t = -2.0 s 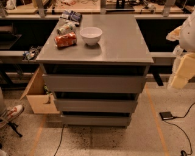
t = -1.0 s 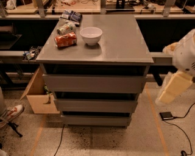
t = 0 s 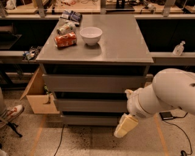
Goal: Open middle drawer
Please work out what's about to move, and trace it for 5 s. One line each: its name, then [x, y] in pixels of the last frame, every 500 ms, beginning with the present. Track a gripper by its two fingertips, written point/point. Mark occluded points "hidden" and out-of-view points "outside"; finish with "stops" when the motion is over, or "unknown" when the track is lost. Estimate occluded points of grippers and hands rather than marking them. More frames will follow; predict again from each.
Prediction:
robot gripper: [126, 91]/[117, 135] [124, 93]/[115, 135] [120, 96]/[111, 134] [113, 99]/[106, 132] [111, 100]/[104, 131] [111, 99]/[106, 130] [113, 98]/[111, 129] [113, 97]/[112, 127] [113, 97]/[112, 125] [113, 97]/[112, 124] [112, 97]/[111, 122]

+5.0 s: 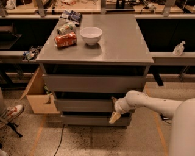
grey drawer: [96, 98] [96, 100] [95, 104] [95, 105] [95, 107] [95, 109] [95, 110] [95, 113] [94, 114] [94, 115] [94, 116]
robot gripper: [112, 97]/[111, 122] [112, 100]/[110, 119] [112, 106]/[112, 114] [112, 108]/[112, 116] [113, 111]/[112, 118] [114, 114]/[113, 121] [116, 116]/[115, 123] [117, 120]/[116, 128] [118, 122]/[117, 130] [119, 123]/[117, 131] [119, 124]/[118, 133]

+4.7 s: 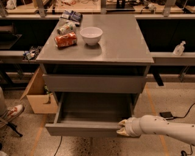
robot gripper: [119, 123]/[117, 132] [120, 125]/[118, 133] [121, 127]/[119, 135] [122, 129]/[119, 138] [122, 129]/[119, 138] [122, 129]/[119, 138] [121, 130]/[119, 138] [121, 130]/[119, 138] [121, 130]/[119, 138] [122, 129]/[119, 138] [122, 129]/[119, 140]

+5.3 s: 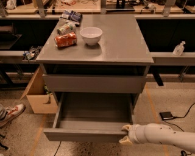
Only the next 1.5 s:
robot gripper: [122, 128]/[119, 141] [127, 121]/[121, 149] [132, 116]/[124, 149] [137, 112]/[128, 146]

